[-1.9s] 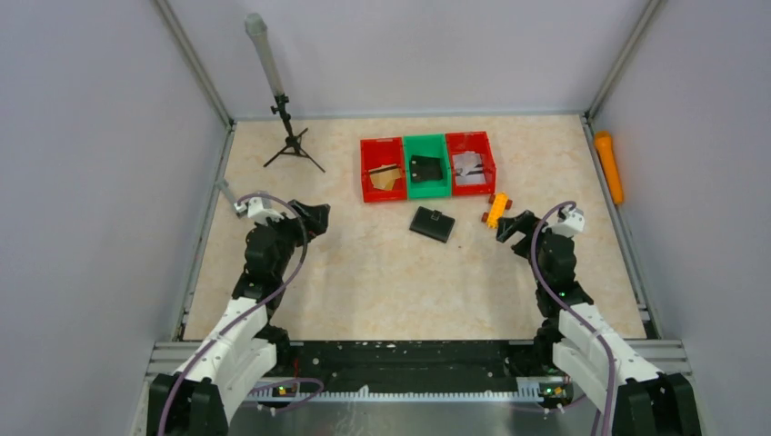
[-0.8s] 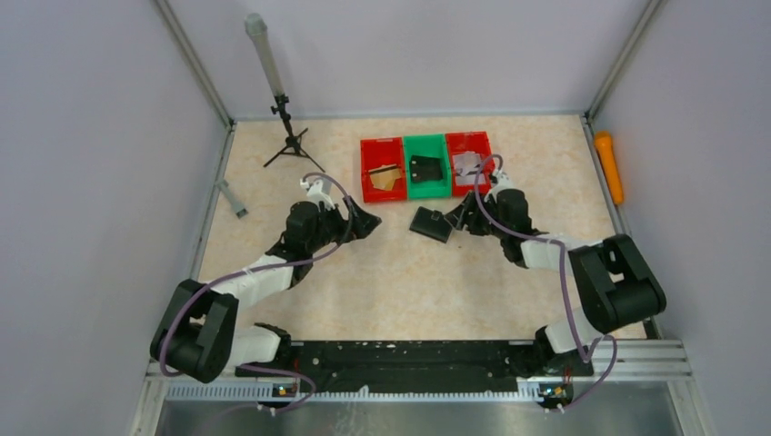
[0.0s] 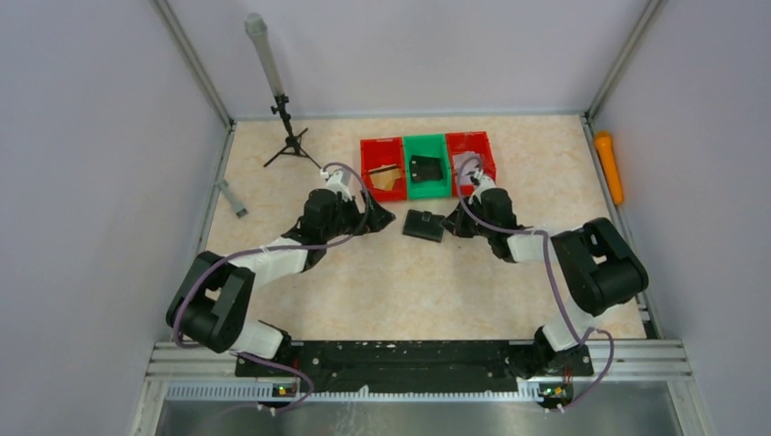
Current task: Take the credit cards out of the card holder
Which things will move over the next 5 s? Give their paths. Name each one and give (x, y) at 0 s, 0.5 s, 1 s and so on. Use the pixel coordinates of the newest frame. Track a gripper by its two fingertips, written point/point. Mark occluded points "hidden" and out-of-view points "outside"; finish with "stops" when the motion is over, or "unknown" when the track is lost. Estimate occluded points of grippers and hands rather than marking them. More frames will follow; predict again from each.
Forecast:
black card holder: (424, 225) (414, 224) (408, 231) (401, 238) (403, 236) (406, 237) (404, 240) (396, 240) stops
robot's left gripper: (371, 220)/(394, 216) (374, 224)/(397, 220) (377, 229)/(399, 221) (381, 232)/(402, 223) (382, 231)/(396, 224) (380, 233)/(394, 225) (383, 234)/(398, 225) (372, 230)/(392, 220) (370, 232)/(385, 225) (371, 233)/(383, 228) (383, 230)/(384, 230)
robot's right gripper: (441, 223)/(441, 223) (427, 221)/(427, 221) (420, 230)/(420, 230) (414, 234)/(414, 234) (416, 233)/(416, 233) (411, 237)/(411, 237) (403, 248)/(403, 248) (388, 265)/(394, 254) (404, 239)/(415, 230) (405, 237)/(417, 233) (397, 243)/(408, 239)

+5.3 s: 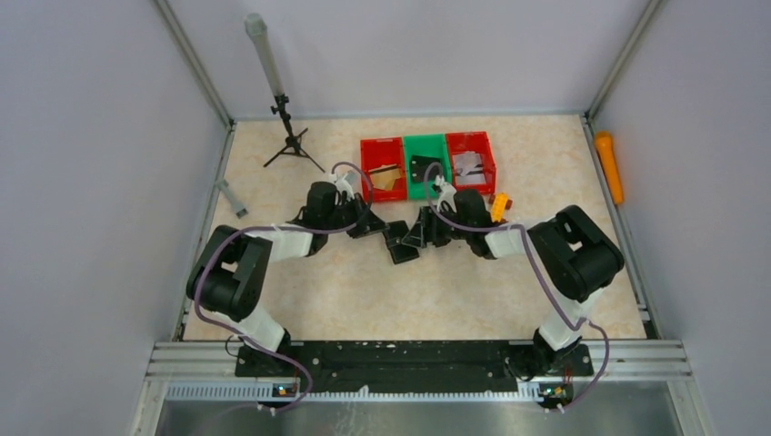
black card holder: (400, 242) (399, 231) (405, 227) (409, 229) (409, 228) (413, 234) (415, 237) (416, 237) (423, 234) stops
robot's left gripper: (388, 226)/(388, 226) (392, 219)/(392, 219) (397, 214)/(397, 214) (400, 217)/(400, 217) (400, 217)/(400, 217) (403, 222)/(403, 222) (404, 224)/(404, 224) (399, 221)/(399, 221) (396, 218)/(411, 221) (406, 233)/(421, 236) (411, 234)/(421, 236)
robot's right gripper: (403, 240)/(417, 238) (410, 236)/(423, 232) (413, 234)/(428, 224) (417, 238)/(423, 228) (417, 239)/(426, 226) (417, 239)/(425, 223) (420, 237)/(422, 230) (421, 233)/(422, 233) (435, 224)/(436, 224) (432, 228)/(433, 228) (427, 230)/(428, 229)

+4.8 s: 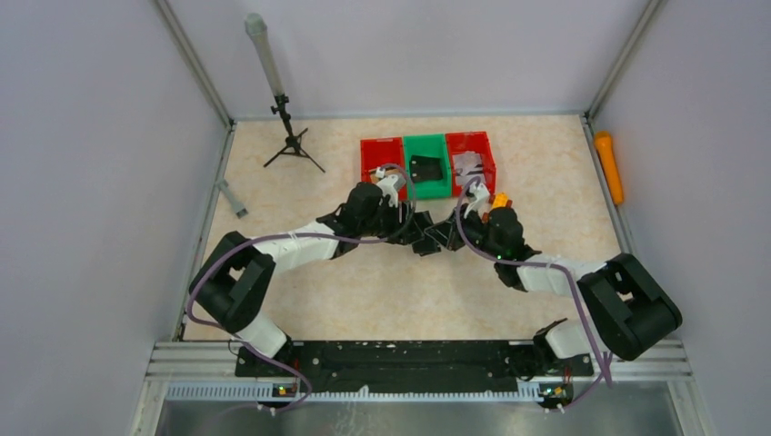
robot's left gripper: (410, 234)/(423, 236) (410, 233)/(418, 234) (403, 228)/(413, 229) (376, 230)/(386, 230) (395, 231)/(413, 232) (406, 233)/(406, 233) stops
robot's right gripper: (426, 229)/(427, 228) (428, 229)/(429, 228) (430, 226)/(431, 226) (432, 227)/(433, 227) (431, 226)/(432, 226) (429, 225)/(430, 225) (425, 226)/(449, 224) stops

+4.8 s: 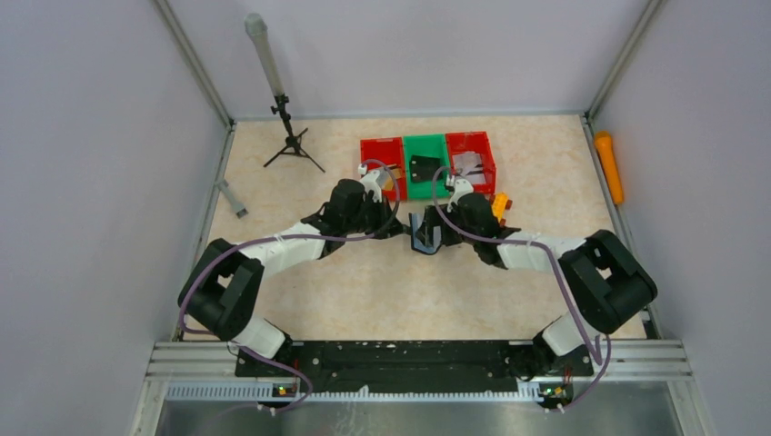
black card holder: (425, 234) (422, 222) (423, 220) (424, 220) (423, 220) (421, 220) (424, 221) (433, 211) (427, 212) stops
silver credit card: (419, 234) (414, 224) (414, 228) (415, 228) (415, 228) (413, 228) (416, 228) (424, 216) (416, 218) stops
robot's left gripper: (405, 229)/(405, 229) (404, 228)/(404, 228) (403, 230)/(403, 230) (403, 231)/(403, 231) (402, 232)/(402, 232) (401, 232)/(401, 232) (386, 230)/(396, 229) (389, 229)/(405, 228) (391, 218)/(406, 220) (398, 224)/(407, 224) (403, 221)/(403, 221)
robot's right gripper: (417, 234)/(443, 228) (426, 226)/(450, 223) (426, 228)/(454, 224) (437, 219)/(464, 218) (431, 226)/(457, 224) (436, 222)/(439, 221) (440, 221)/(440, 221) (448, 212)/(448, 212) (445, 211)/(445, 211) stops

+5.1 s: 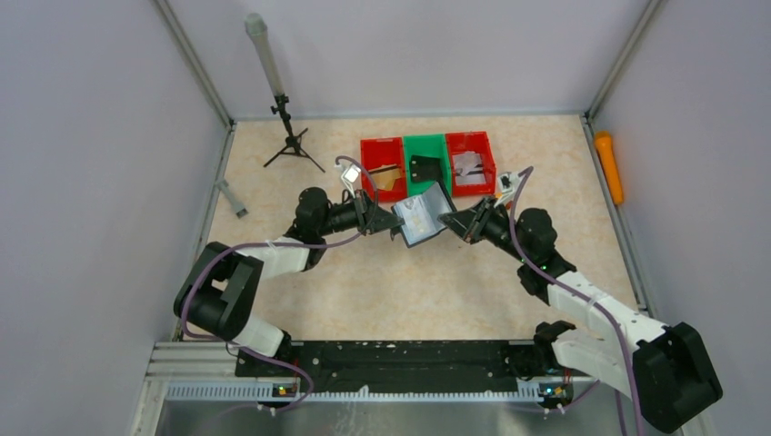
black card holder: (424, 214) (424, 221) (425, 224) (423, 226) (424, 225) (424, 225) (420, 228) stops
silver credit card: (413, 220) (408, 227) (408, 229) (407, 231) (410, 230) (410, 230) (409, 233) (407, 237) stops
robot's right gripper: (440, 215)/(441, 215) (432, 214)/(455, 212) (416, 223)/(439, 213) (410, 234)/(436, 222) (424, 224)/(454, 215) (440, 217)/(457, 214) (435, 218)/(435, 218) (433, 221)/(433, 221) (439, 218)/(439, 218) (445, 215)/(457, 214) (418, 236)/(422, 233)

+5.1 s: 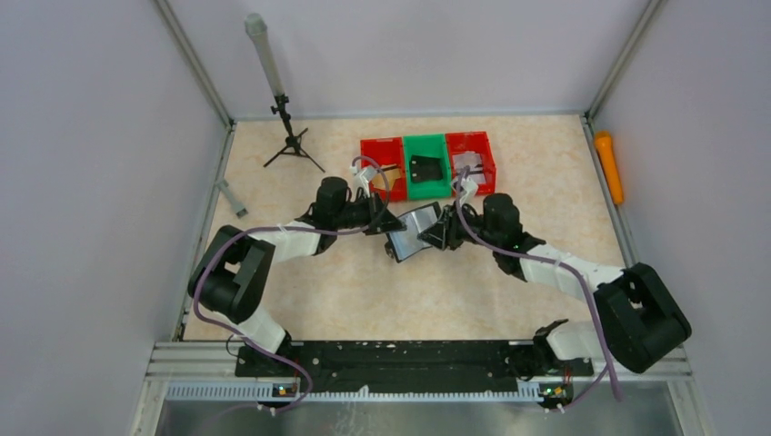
silver credit card: (405, 238) (408, 238) (411, 238) (413, 238) (419, 234) (429, 229) (434, 227) (440, 225) (453, 217) (465, 196) (476, 173)
robot's right gripper: (418, 235)/(422, 233) (425, 227)/(431, 225) (422, 227)/(424, 226) (424, 227)/(424, 227) (434, 223)/(434, 223) (434, 223)/(436, 222) (434, 224)/(434, 224) (443, 221)/(443, 221) (462, 211)/(462, 211) (479, 201)/(479, 201) (481, 163)/(481, 163)

